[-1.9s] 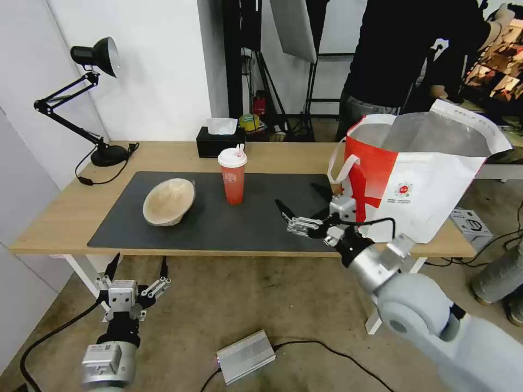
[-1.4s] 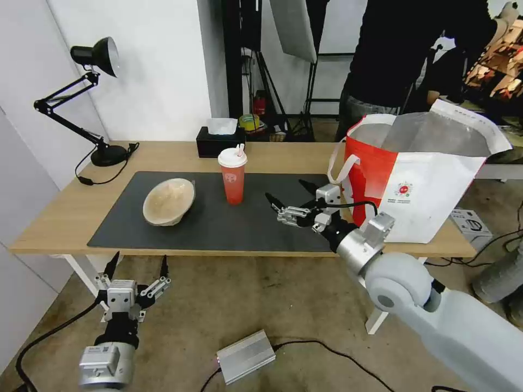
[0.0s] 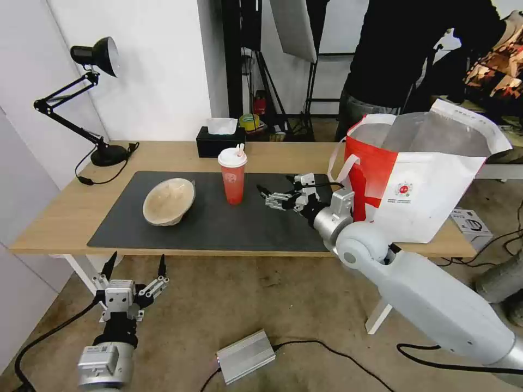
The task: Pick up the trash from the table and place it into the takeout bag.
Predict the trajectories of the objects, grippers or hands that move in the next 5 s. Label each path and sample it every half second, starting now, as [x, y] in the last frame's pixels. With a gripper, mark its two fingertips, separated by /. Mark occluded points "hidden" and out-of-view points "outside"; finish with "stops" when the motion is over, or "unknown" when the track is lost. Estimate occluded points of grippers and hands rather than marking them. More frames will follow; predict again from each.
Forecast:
robot's right gripper: [287, 177]/[258, 186] [282, 180]/[255, 188] [279, 179]/[252, 187] [273, 179]/[246, 187] [266, 179]/[239, 187] [264, 177]/[238, 186] [261, 177]/[235, 186] [259, 177]/[234, 185] [256, 177]/[231, 186] [254, 177]/[229, 185] [251, 176]/[226, 184]

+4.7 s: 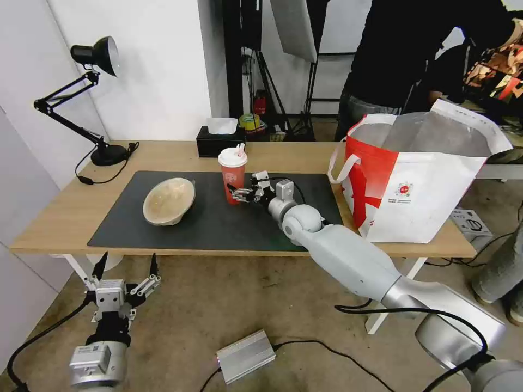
red paper cup with white lid and straw: [233, 175] [233, 175] [233, 175] [236, 173] [240, 170] [242, 169] [245, 164] [260, 130] [279, 89] [298, 47] [340, 44]
robot's right gripper: [253, 176]/[228, 185] [250, 176]/[225, 184] [245, 176]/[221, 185] [245, 177]/[224, 184] [239, 178]/[232, 181] [239, 177]/[238, 178] [242, 174]/[241, 175] [240, 157]/[238, 157] [251, 118]/[249, 118] [284, 65]/[282, 66] [337, 38]/[336, 39]

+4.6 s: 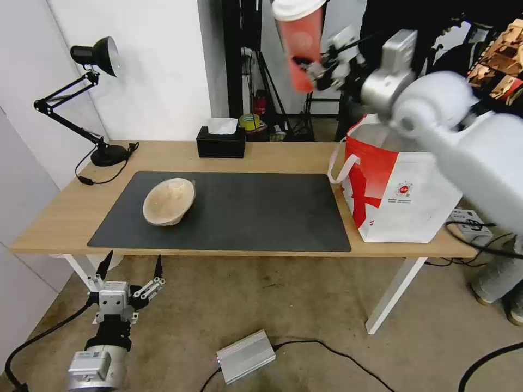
red paper cup with white lid and straw: [302, 39] [350, 45] [391, 55] [404, 80] [412, 97] [414, 109] [409, 121] [404, 130] [395, 140] hidden hidden
robot's right gripper: [300, 55]/[298, 56] [347, 39]/[346, 40] [388, 76]/[386, 77] [402, 101]/[401, 102] [412, 113]/[411, 114] [415, 123]/[414, 125] [412, 131]/[411, 132] [405, 142]/[405, 143] [408, 143]/[403, 151] [417, 131]/[402, 157] [404, 95]/[382, 128]

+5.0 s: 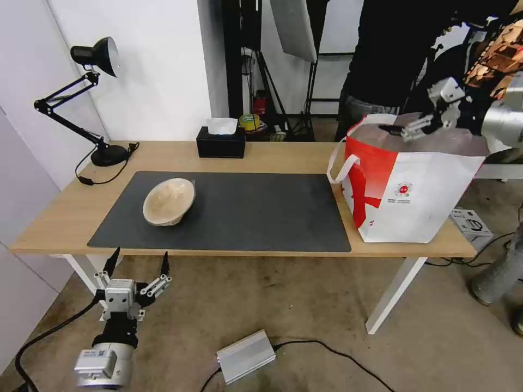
robot's right gripper: [404, 95]/[382, 128] [390, 48]/[357, 79] [380, 54]/[337, 68] [397, 84]/[351, 92] [394, 128]/[348, 134] [399, 164]/[351, 172] [417, 182]/[368, 191] [364, 212]/[329, 235] [363, 222]/[330, 242] [382, 226]/[344, 238] [394, 233]/[354, 241]

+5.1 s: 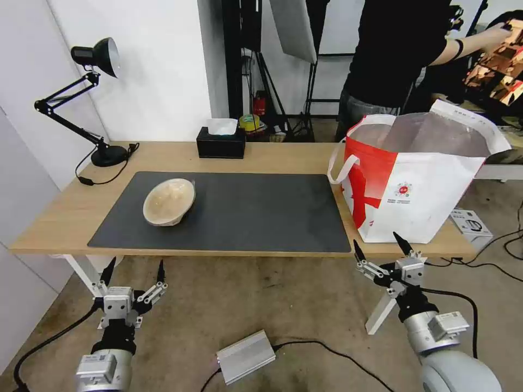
robot's left gripper: [113, 261]/[163, 262] [113, 262]/[163, 263] [114, 263]/[163, 264] [114, 264]/[163, 265] [114, 263]/[162, 264] [114, 264]/[162, 264] [113, 263]/[162, 264] [103, 249]/[156, 251] [97, 232]/[154, 237] [126, 219]/[174, 239] [145, 213]/[180, 240]
robot's right gripper: [396, 235]/[355, 242] [403, 236]/[363, 242] [409, 239]/[368, 242] [404, 248]/[363, 250] [405, 255]/[365, 257] [406, 260]/[367, 261] [407, 260]/[368, 261] [409, 260]/[367, 261] [408, 259]/[366, 261] [399, 256]/[358, 259] [398, 256]/[357, 259]

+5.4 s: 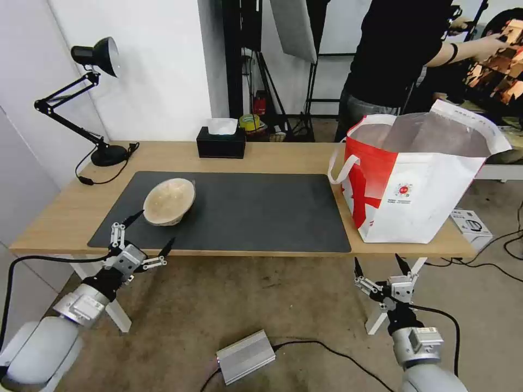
robot's left gripper: [141, 212]/[174, 240] [139, 209]/[171, 236] [139, 207]/[169, 233] [141, 206]/[169, 232] [143, 202]/[169, 228] [148, 201]/[174, 227] [149, 202]/[173, 227] [149, 203]/[172, 227] [151, 201]/[174, 226] [151, 198]/[174, 223] [161, 202]/[172, 215]

